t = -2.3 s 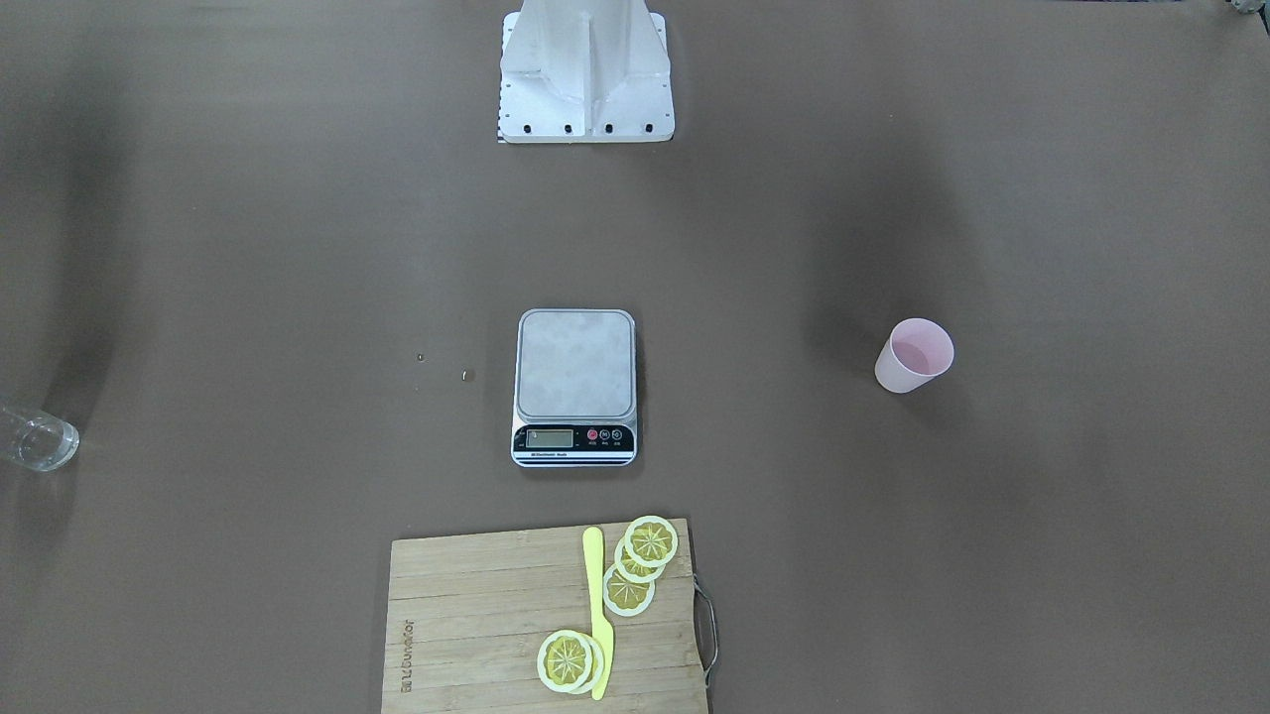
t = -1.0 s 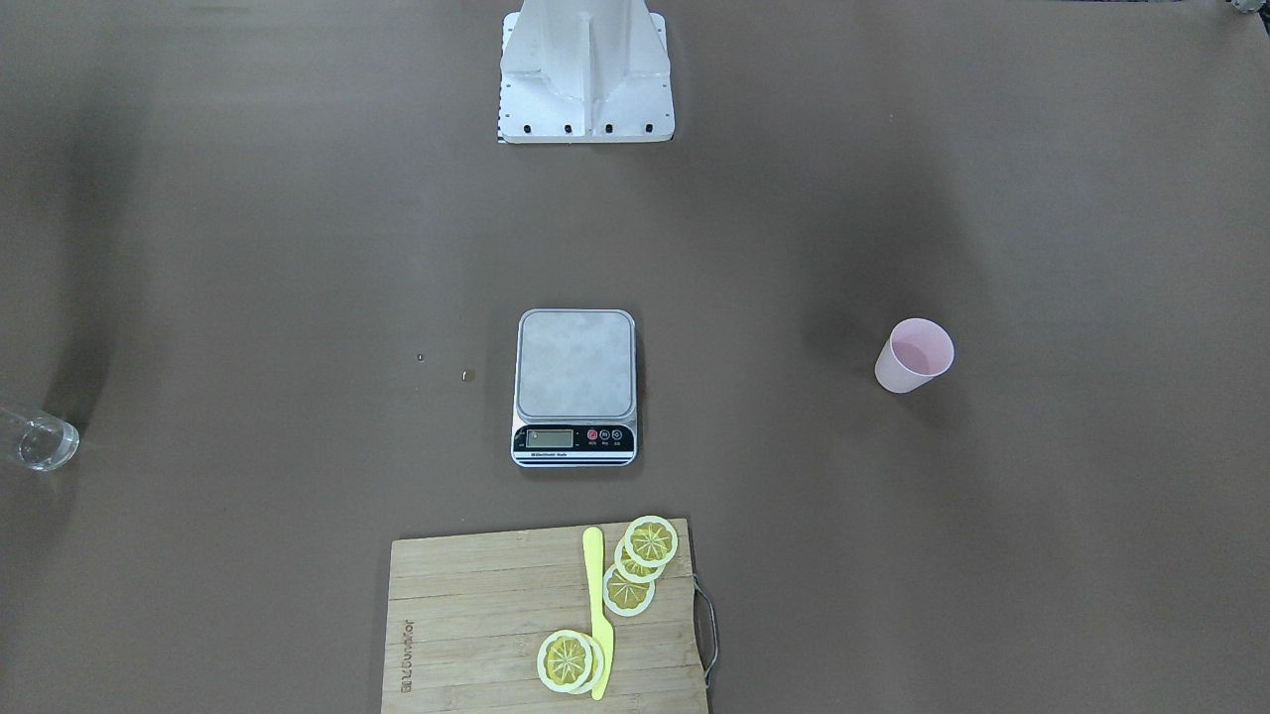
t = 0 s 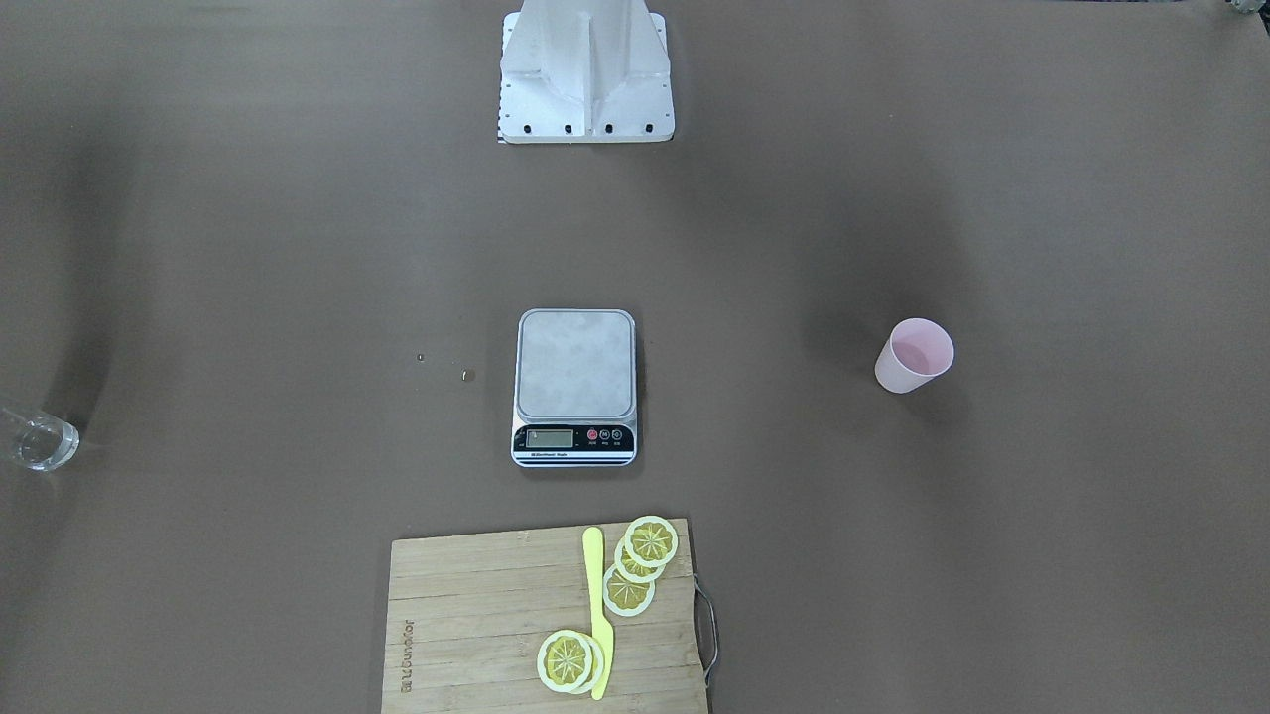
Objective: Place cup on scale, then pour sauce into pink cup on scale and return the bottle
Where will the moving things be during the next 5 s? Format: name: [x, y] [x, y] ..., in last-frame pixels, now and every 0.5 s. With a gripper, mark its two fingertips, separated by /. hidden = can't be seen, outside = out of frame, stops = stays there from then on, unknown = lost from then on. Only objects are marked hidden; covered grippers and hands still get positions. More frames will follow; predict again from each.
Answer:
pink cup: [915, 355] [915, 355] [915, 355] [915, 355] [915, 355] [915, 355] [913, 355] [909, 355] [843, 348] [738, 335] [632, 323]
right gripper: outside outside outside [1052, 329]/[1137, 355] [991, 339]/[1066, 359] [931, 349]/[996, 363] [927, 353]/[972, 362] [935, 356]/[955, 361] [875, 349]/[885, 353] [768, 336]/[778, 340] [662, 323]/[672, 327]

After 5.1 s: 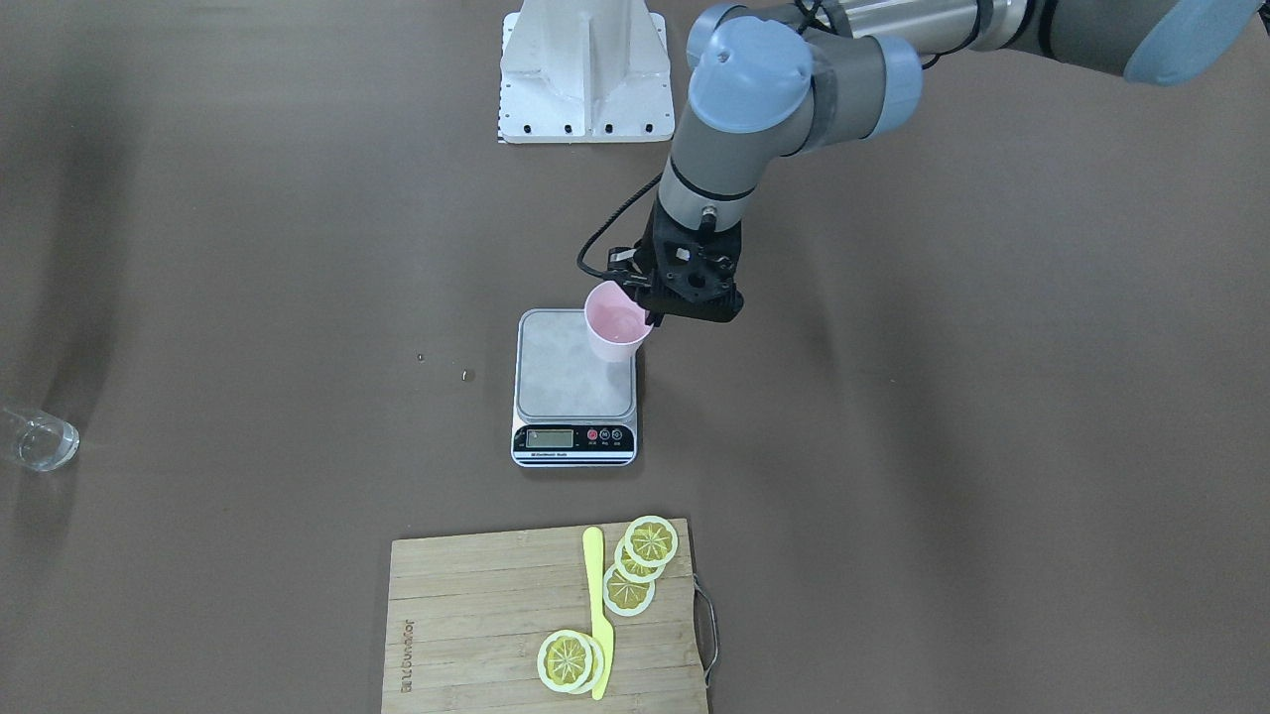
pink cup: [617, 321] [575, 343] stops
right gripper: [647, 321]/[657, 325] [605, 341]/[615, 343] [600, 341]/[610, 343] [598, 340]/[608, 342] [596, 339]/[629, 345] [595, 339]/[659, 351] [640, 335]/[732, 351] [802, 319]/[903, 339] outside outside outside

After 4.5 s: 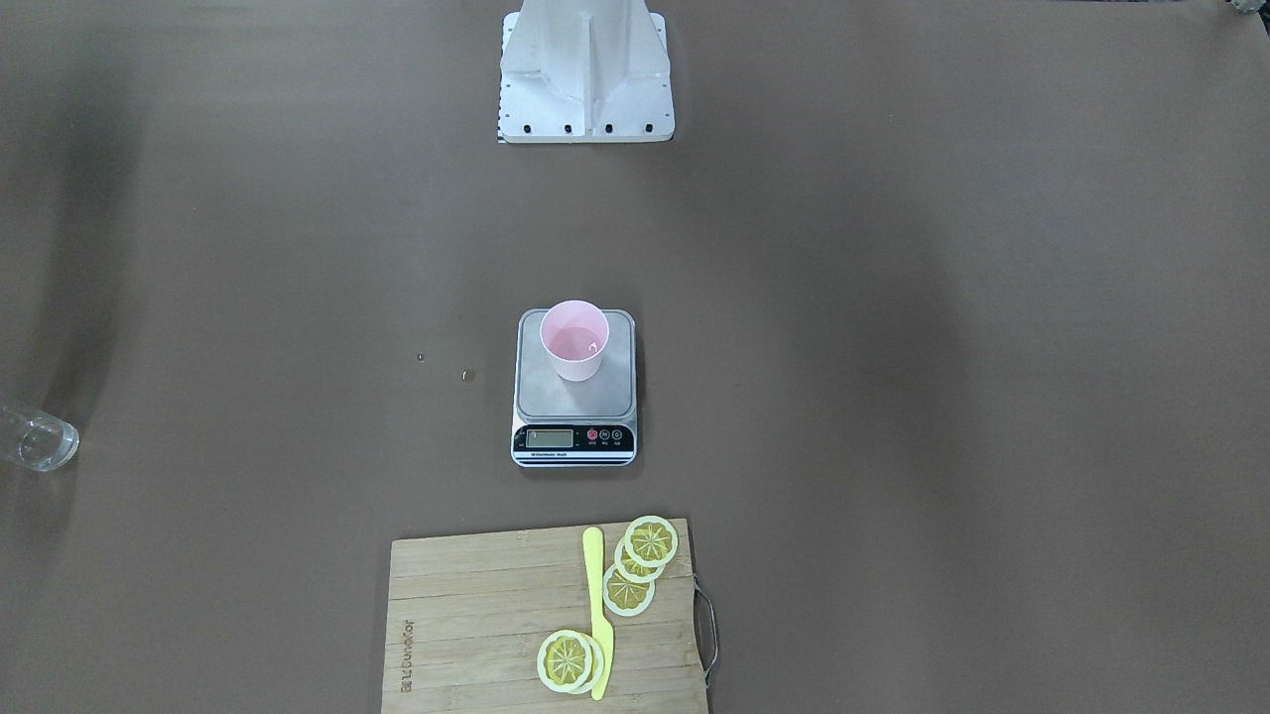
left gripper: outside outside outside outside outside [32, 351]/[0, 351] [44, 379]/[0, 379] [60, 414]/[0, 414] [60, 424]/[0, 424] stops

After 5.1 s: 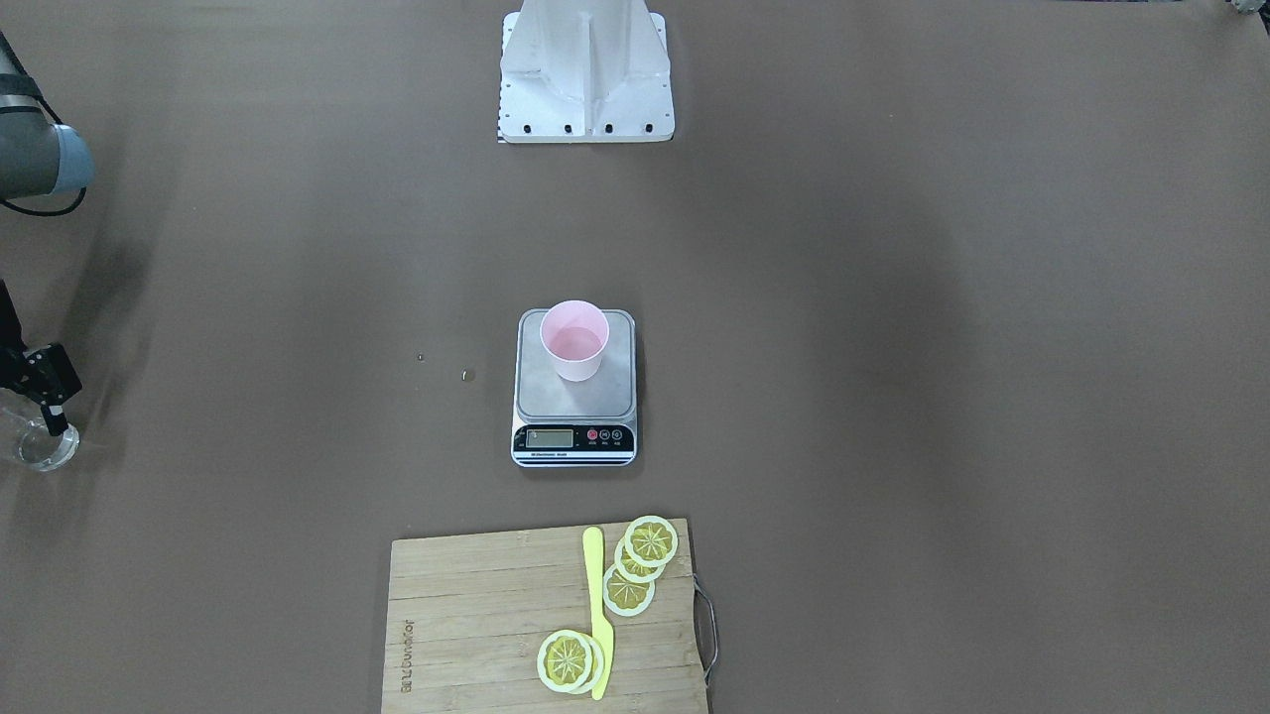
clear glass bottle with metal spout: [18, 432] [17, 432] [16, 432] [19, 429] [22, 424] [23, 417] [23, 410] [71, 395] [184, 369] [296, 342] [324, 323]
left gripper: [58, 432]/[0, 432] [54, 436]/[0, 435] [50, 440]/[0, 438] [54, 438]/[0, 436] [59, 433]/[0, 431] [62, 427]/[0, 425] [66, 420]/[0, 418] [114, 409]/[44, 406] [223, 390]/[150, 387] [332, 372]/[255, 368] [344, 352]/[273, 339]

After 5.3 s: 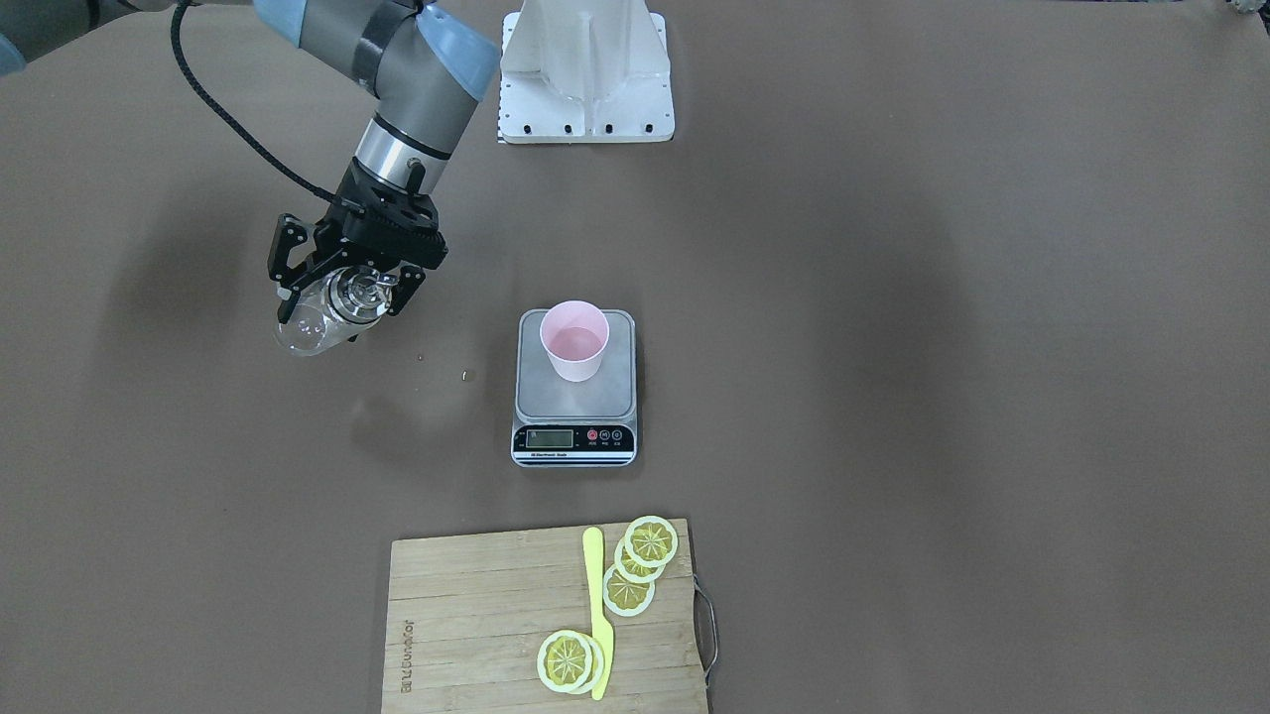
clear glass bottle with metal spout: [339, 309] [377, 325] [396, 324] [404, 313] [411, 308] [418, 305] [425, 302] [424, 299] [421, 295] [417, 290] [413, 282]
left gripper: [349, 339]/[282, 319] [365, 349]/[321, 328] [372, 343]/[341, 321] [373, 326]/[351, 306] [376, 318]/[358, 299] [381, 313]/[366, 295] [386, 309]/[373, 291] [386, 304]/[374, 285] [384, 298]/[374, 279] [382, 291]/[372, 272] [377, 282]/[367, 262]

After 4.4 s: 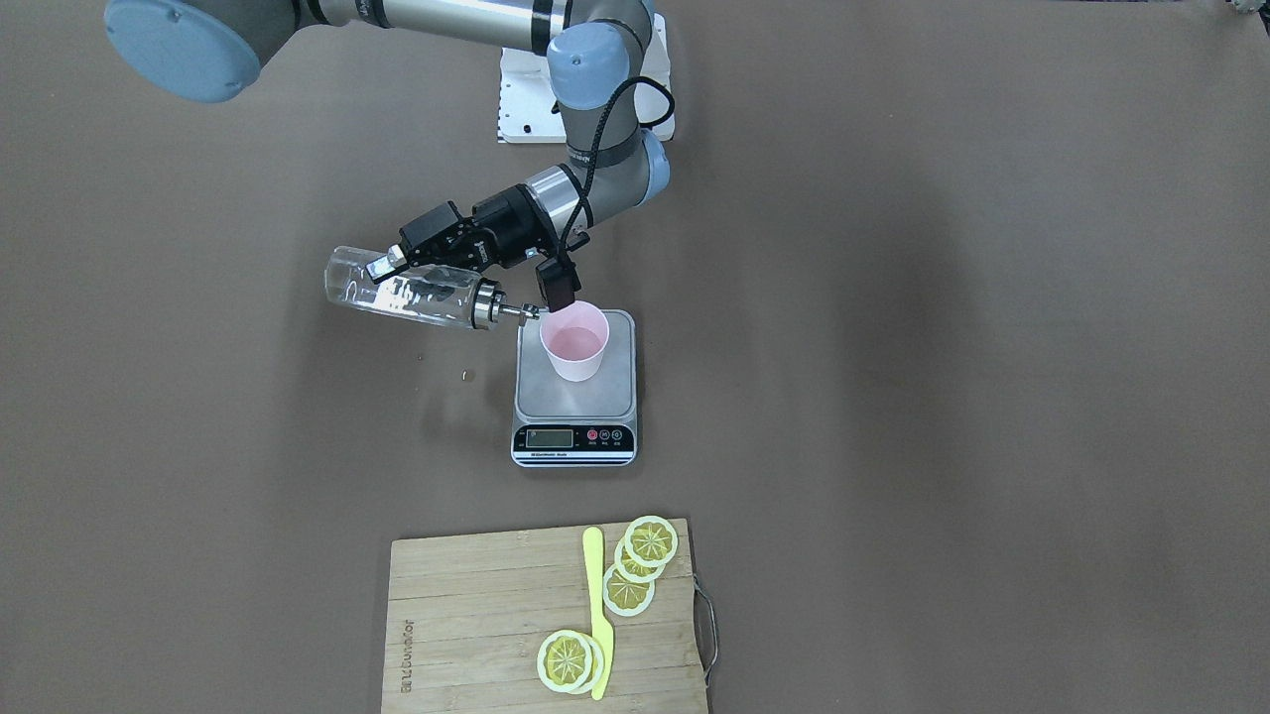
clear glass bottle with metal spout: [419, 292] [413, 284] [413, 274] [415, 267] [419, 262] [419, 257] [417, 252] [420, 245] [423, 239] stops
left gripper: [383, 294]/[373, 274] [378, 284]/[368, 265] [376, 274]/[367, 255] [377, 266]/[369, 247] [381, 260]/[373, 240] [382, 253]/[374, 234] [379, 246]/[371, 226] [384, 238]/[376, 217] [387, 231]/[380, 210] stops

